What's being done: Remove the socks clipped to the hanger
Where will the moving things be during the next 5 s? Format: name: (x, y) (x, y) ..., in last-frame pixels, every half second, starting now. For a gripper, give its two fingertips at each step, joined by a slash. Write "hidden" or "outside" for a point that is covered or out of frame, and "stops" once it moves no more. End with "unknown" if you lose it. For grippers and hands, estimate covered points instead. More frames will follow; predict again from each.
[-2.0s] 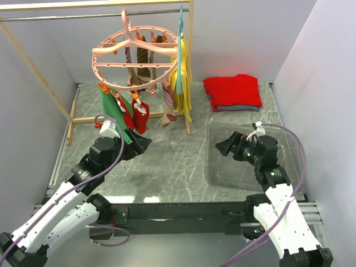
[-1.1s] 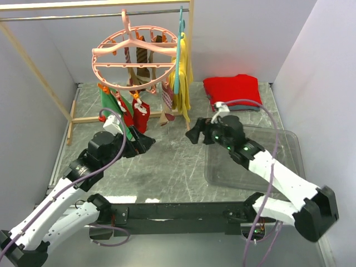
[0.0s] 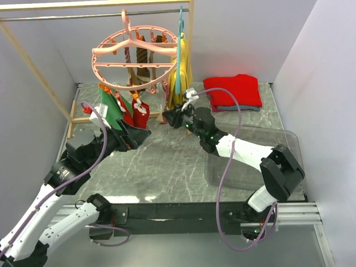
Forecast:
maroon and beige striped sock: (164, 104) (166, 103) (165, 103) (162, 103) (153, 115) (155, 119) (157, 123) (159, 123) (159, 120) (162, 120) (163, 121)
red Santa sock: (141, 115) (140, 116) (139, 115) (140, 115) (129, 115) hidden hidden (130, 118) (128, 115) (131, 116) (132, 118)
red Santa sock: (126, 113) (126, 115) (124, 113) (125, 113) (115, 110) hidden hidden (121, 113) (119, 112) (122, 113) (122, 114)
robot's left gripper: (137, 133)/(150, 131) (145, 115)/(160, 114) (140, 123)/(154, 124) (134, 132)/(148, 133) (132, 130)/(146, 131) (138, 118)/(153, 116) (142, 109)/(157, 105) (141, 105)/(156, 99) (137, 97)/(151, 89) (144, 96)/(158, 88) (152, 92)/(164, 86)
robot's right gripper: (163, 113)/(165, 112) (160, 117)/(162, 116) (161, 117)/(174, 113) (160, 111)/(162, 110) (152, 125)/(152, 125) (155, 133)/(155, 133) (157, 134)/(157, 134) (160, 134)/(160, 134) (163, 127)/(163, 127) stops

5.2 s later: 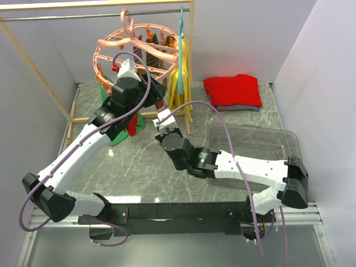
maroon and beige striped sock: (164, 122) (164, 122) hidden (212, 137) (231, 154) (221, 168) stops
red Santa sock: (132, 118) (124, 115) (126, 117) (126, 116) (129, 117) (129, 116) (131, 116) (133, 118) (137, 115) (137, 116) (138, 120)
red Santa sock: (122, 114) (112, 110) (112, 110) (112, 111) hidden hidden hidden (123, 116) stops
robot's left gripper: (154, 93)/(165, 87) (157, 90)/(160, 89) (153, 89)/(157, 87) (156, 90)/(160, 89) (158, 92)/(162, 91) (160, 92)/(163, 91) (152, 95)/(165, 92) (136, 104)/(151, 104) (106, 120)/(123, 118) (105, 127)/(122, 125) (106, 126)/(124, 124)
robot's right gripper: (166, 128)/(166, 128) (167, 130)/(167, 130) (173, 136)/(173, 136) (220, 129)/(220, 129) (232, 149)/(232, 149) (214, 144)/(234, 146) (167, 145)/(184, 137) (146, 137)/(161, 126) (133, 128)/(148, 118) (135, 122)/(144, 116) (139, 124)/(139, 124)

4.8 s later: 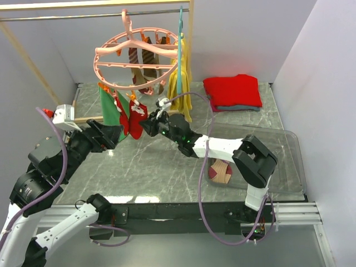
red Santa sock: (137, 118) (140, 123) (143, 126) (144, 127) (145, 127) (146, 127) (150, 138) (192, 138) (220, 143) (218, 154) (221, 155)
red Santa sock: (122, 116) (127, 118) stops
robot's left gripper: (105, 127)/(122, 125) (118, 121)/(135, 117) (121, 107)/(135, 102) (127, 103)/(141, 99) (129, 98)/(144, 94) (135, 95)/(139, 94) stops
robot's right gripper: (139, 122)/(139, 122) (139, 126)/(139, 126) (144, 133)/(144, 133) (146, 133)/(146, 133) (146, 133)/(146, 133) (146, 134)/(146, 134) (149, 137)/(149, 137) (191, 137)/(191, 137) (224, 143)/(224, 143) (221, 152)/(222, 152) (212, 142)/(231, 144)

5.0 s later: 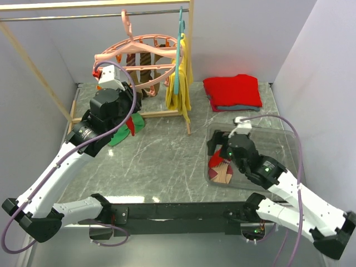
red Santa sock: (128, 117) (126, 118) (128, 117) (128, 118) (133, 119) (133, 119) (129, 117) (125, 116) (121, 116) (124, 121) (132, 128)
robot's left gripper: (137, 95)/(140, 94) (137, 95)/(141, 95) (138, 96)/(141, 95) (132, 94)/(135, 93) (134, 99)/(148, 96) (121, 111)/(138, 108) (113, 135)/(126, 130) (106, 142)/(119, 138) (103, 142)/(116, 138) (100, 140)/(112, 136) (116, 137)/(129, 132)
robot's right gripper: (207, 143)/(226, 143) (152, 144)/(168, 134) (128, 135)/(141, 125) (123, 125)/(134, 118) (128, 131)/(137, 126) (134, 145)/(150, 135) (130, 134)/(144, 124) (129, 129)/(138, 123) (121, 131)/(131, 125) (126, 128)/(126, 128) (134, 140)/(134, 140)

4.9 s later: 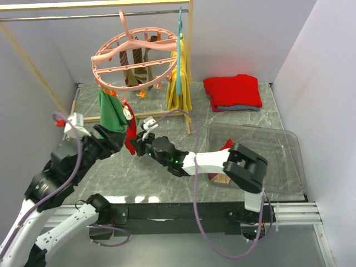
red Santa sock: (130, 128) (139, 129) (144, 130) (145, 130) (149, 130) (184, 150) (221, 148) (219, 155) stops
green cloth: (114, 118) (116, 122) (118, 125) (118, 125) (118, 125) (118, 125) (118, 125) (119, 126) (119, 126) (118, 125) (116, 124)
robot's left gripper: (112, 139)/(125, 133) (123, 123)/(139, 117) (124, 108)/(140, 101) (132, 97)/(143, 93) (138, 94)/(140, 93) (139, 94)/(142, 93) (141, 95)/(145, 94) (136, 97)/(148, 95) (122, 110)/(142, 107) (97, 125)/(115, 120) (93, 136)/(110, 131)
robot's right gripper: (130, 139)/(130, 139) (141, 145)/(141, 145) (145, 147)/(145, 147) (147, 148)/(147, 148) (152, 147)/(152, 147) (184, 143)/(184, 143) (227, 140)/(227, 140) (223, 151)/(224, 152) (214, 145)/(232, 148) (179, 148)/(197, 142) (124, 142)/(140, 132)

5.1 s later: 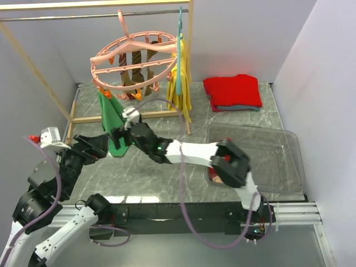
green cloth: (115, 123) (113, 122) (112, 127) (112, 145) (129, 139) (147, 132) (154, 126) (157, 122) stops
robot's left gripper: (91, 139)/(108, 133) (83, 145)/(98, 137) (78, 146)/(93, 137) (73, 145)/(87, 137) (89, 130)/(107, 127) (96, 121)/(115, 118) (104, 117)/(124, 114) (114, 79)/(138, 77) (100, 64)/(121, 61) (117, 60)/(134, 60) (124, 62)/(129, 61)
robot's right gripper: (111, 136)/(128, 126) (105, 130)/(115, 125) (111, 136)/(111, 136) (109, 157)/(109, 157) (132, 165)/(132, 165) (159, 145)/(159, 145) (178, 117)/(178, 117) (179, 120)/(179, 120) (179, 123)/(179, 123) (176, 124)/(176, 124) (172, 126)/(180, 123)

